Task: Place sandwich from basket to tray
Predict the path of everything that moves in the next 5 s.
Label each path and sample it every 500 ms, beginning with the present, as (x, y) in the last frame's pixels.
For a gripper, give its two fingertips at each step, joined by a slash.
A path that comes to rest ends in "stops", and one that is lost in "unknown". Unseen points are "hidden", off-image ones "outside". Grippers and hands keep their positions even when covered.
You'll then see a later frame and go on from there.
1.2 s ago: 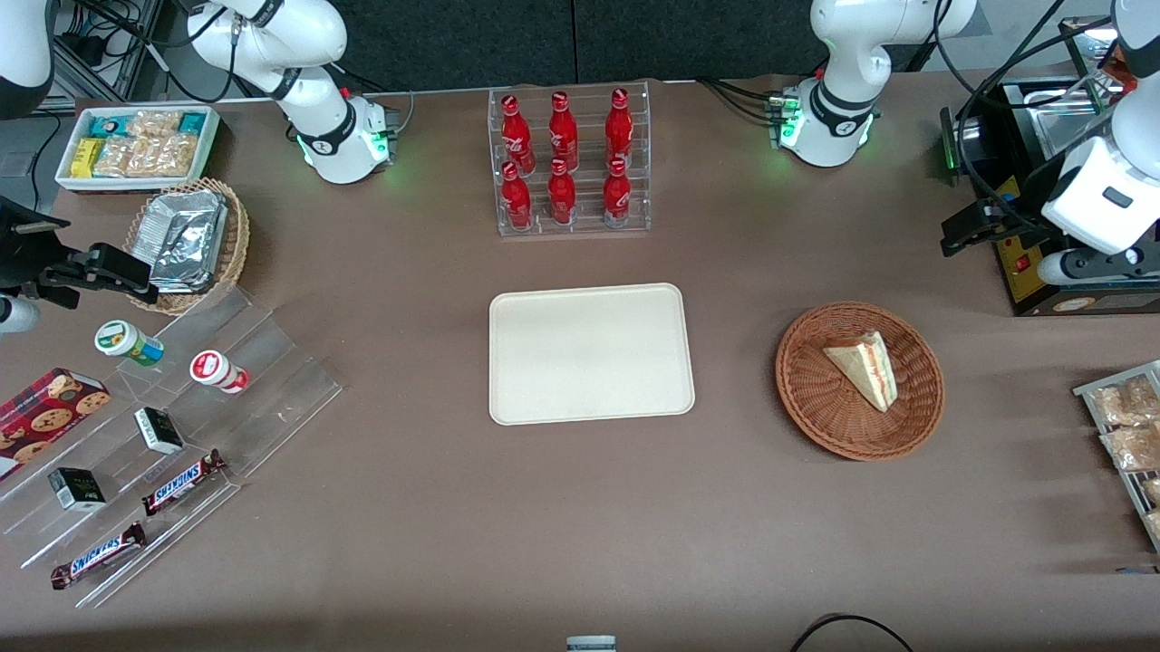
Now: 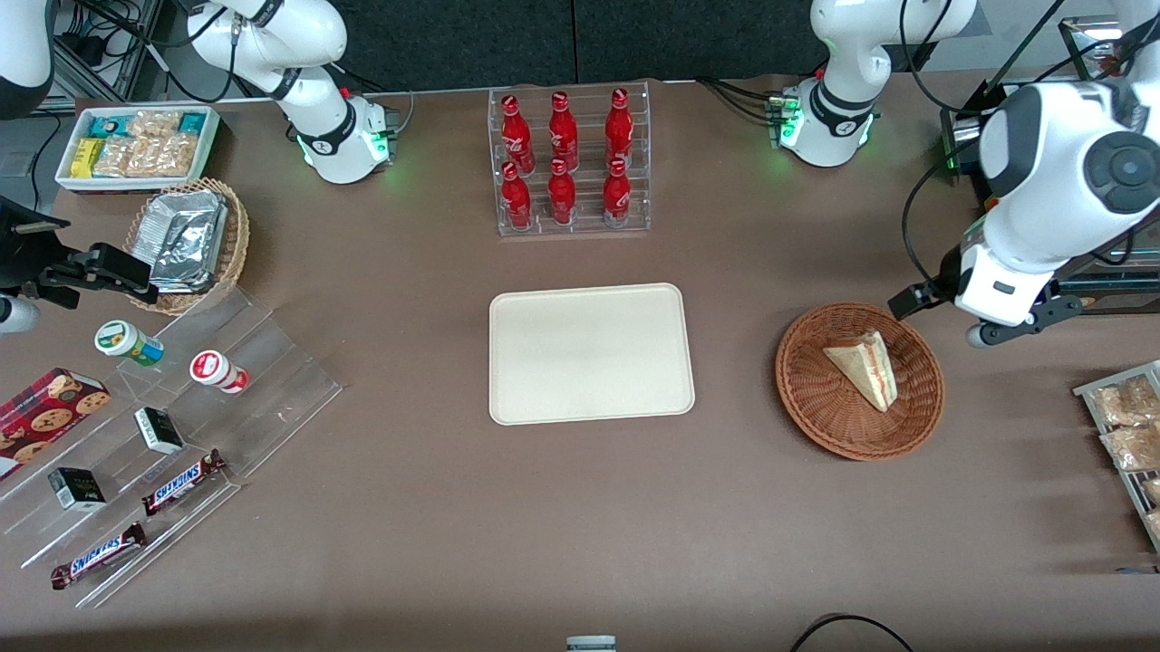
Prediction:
wrapped triangular sandwich: (866, 368) (866, 368) (866, 368) (866, 368) (866, 368) (866, 369) (841, 370) (766, 365) (691, 360) (640, 358) (599, 357)
gripper: (898, 314)/(953, 294) (880, 349)/(923, 322) (861, 369)/(899, 341) (852, 368)/(888, 338) (856, 361)/(872, 347) (861, 359)/(868, 353) (860, 352)/(867, 347) (792, 342)/(800, 339) (688, 332)/(697, 330) (612, 330)/(620, 330) (597, 335)/(604, 334)

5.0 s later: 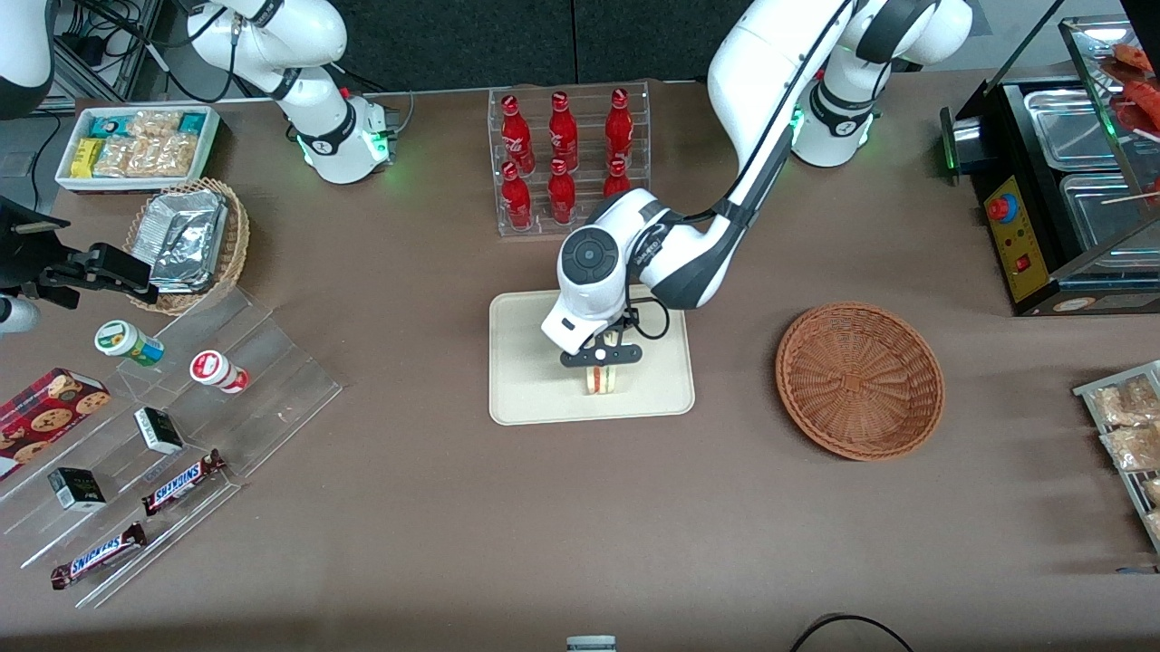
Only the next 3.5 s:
gripper: (597, 335)/(604, 334) (593, 338)/(602, 338) (572, 339)/(613, 336) (576, 349)/(626, 347) (650, 367)/(707, 365) (742, 388)/(801, 387) (807, 375)/(867, 374) (854, 327)/(916, 325)

